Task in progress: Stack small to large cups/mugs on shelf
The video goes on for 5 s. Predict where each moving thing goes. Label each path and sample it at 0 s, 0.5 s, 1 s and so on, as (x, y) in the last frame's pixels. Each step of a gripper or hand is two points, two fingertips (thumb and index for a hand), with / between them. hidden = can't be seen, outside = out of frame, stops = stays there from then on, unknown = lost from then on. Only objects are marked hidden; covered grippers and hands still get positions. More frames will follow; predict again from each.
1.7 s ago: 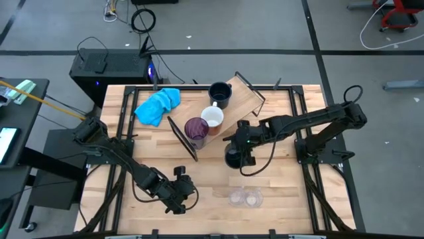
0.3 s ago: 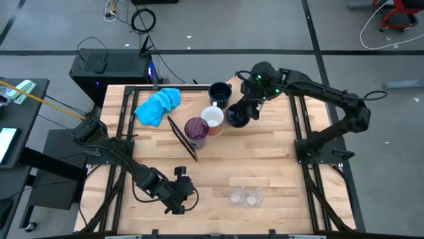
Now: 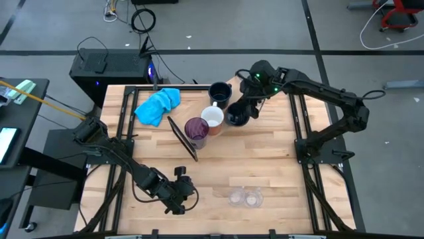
robot's right gripper: (237, 104)/(237, 103) (236, 103)/(236, 101) (233, 102)/(234, 99) (232, 100)/(232, 97) (235, 98)/(236, 95) (253, 120)/(253, 117) (253, 120)/(253, 119) (248, 110)/(248, 109) (246, 107)/(246, 107) (248, 121)/(248, 121) (242, 121)/(242, 120)

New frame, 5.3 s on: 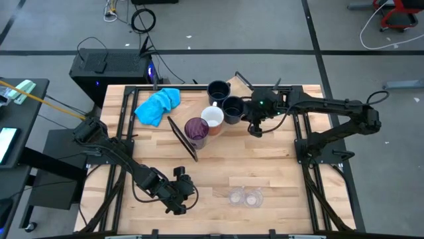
small clear cup: (237, 197) (237, 197) (237, 197) (237, 197) (237, 197) (237, 197) hidden (236, 195) (233, 184) (232, 151) (235, 112)
robot's left gripper: (194, 191)/(194, 193) (194, 191)/(194, 193) (192, 193)/(192, 195) (189, 198)/(189, 200) (190, 197)/(190, 199) (191, 195)/(191, 197) (190, 194)/(190, 196) (190, 194)/(190, 196) (189, 194)/(188, 195) (181, 187)/(181, 188) (177, 169)/(176, 170)
robot's right gripper: (241, 120)/(241, 120) (241, 120)/(241, 119) (243, 122)/(243, 122) (246, 154)/(245, 152) (246, 192)/(245, 188) (241, 208)/(239, 204) (240, 208)/(237, 202) (237, 204)/(236, 201) (235, 194)/(235, 194) (236, 165)/(236, 165) (244, 123)/(244, 123)

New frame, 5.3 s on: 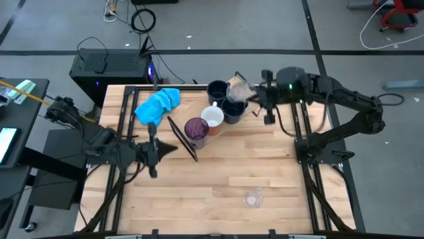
small clear cup: (239, 92) (237, 75) (235, 77) (234, 80) (234, 79) (234, 79) (236, 81) (237, 83) stops
robot's left gripper: (177, 147)/(177, 147) (179, 125)/(180, 126) (179, 115)/(179, 116) (179, 114)/(179, 115) (179, 113)/(179, 114) (171, 92)/(172, 93) (172, 88)/(173, 88) stops
robot's right gripper: (246, 101)/(246, 101) (242, 77)/(242, 77) (239, 75)/(239, 75) (238, 82)/(238, 82) (240, 79)/(240, 79) (239, 79)/(239, 78) (241, 83)/(241, 83) (241, 84)/(241, 84) (241, 89)/(241, 89) (238, 91)/(238, 88) (237, 88)/(237, 84)

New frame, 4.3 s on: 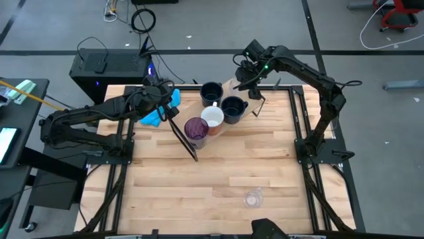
wider clear cup: (253, 198) (253, 198) (253, 198) (253, 198) (253, 198) (253, 198) (253, 198) (253, 198) (253, 198) (254, 178) (255, 144)
robot's left gripper: (174, 88)/(175, 89) (174, 88)/(175, 89) (174, 89)/(174, 89) (174, 89)/(175, 89) (174, 90)/(174, 90) (173, 90)/(174, 91) (174, 91)/(174, 91) (173, 93)/(173, 93) (172, 94)/(172, 94) (172, 94)/(172, 95) (170, 104)/(170, 105)
robot's right gripper: (239, 91)/(239, 90) (238, 91)/(237, 87) (240, 86)/(239, 81) (238, 116)/(236, 111) (248, 172)/(245, 167) (250, 198)/(248, 192) (256, 211)/(255, 205) (254, 210)/(253, 204) (256, 207)/(255, 204) (260, 195)/(260, 195) (258, 157)/(258, 157)

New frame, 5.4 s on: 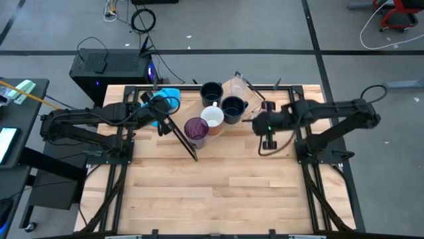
wider clear cup: (255, 118) (256, 108) (254, 106) (252, 102) stops
robot's right gripper: (256, 129)/(256, 129) (257, 115)/(257, 114) (254, 111)/(255, 110) (254, 107)/(254, 107) (253, 105)/(253, 104) (250, 103)/(251, 99) (250, 101)/(250, 97) (256, 104)/(257, 100) (265, 107)/(266, 104) (262, 100)/(263, 96) (266, 104)/(268, 100)

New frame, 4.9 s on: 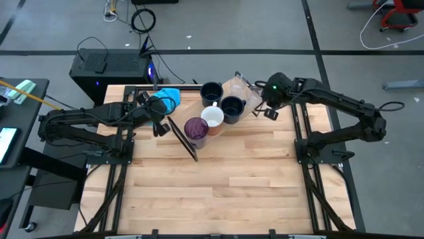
human hand: outside outside outside outside outside outside outside outside (0, 224)/(7, 216) (0, 214)/(7, 206) (0, 210)/(9, 203)
robot's left gripper: (166, 109)/(167, 110) (168, 118)/(169, 119) (170, 130)/(170, 131) (167, 137)/(167, 137) (166, 140)/(166, 140) (167, 147)/(166, 148) stops
robot's right gripper: (265, 101)/(267, 98) (259, 115)/(260, 111) (259, 124)/(259, 121) (263, 127)/(263, 125) (270, 132)/(270, 132) (266, 136)/(266, 135) stops

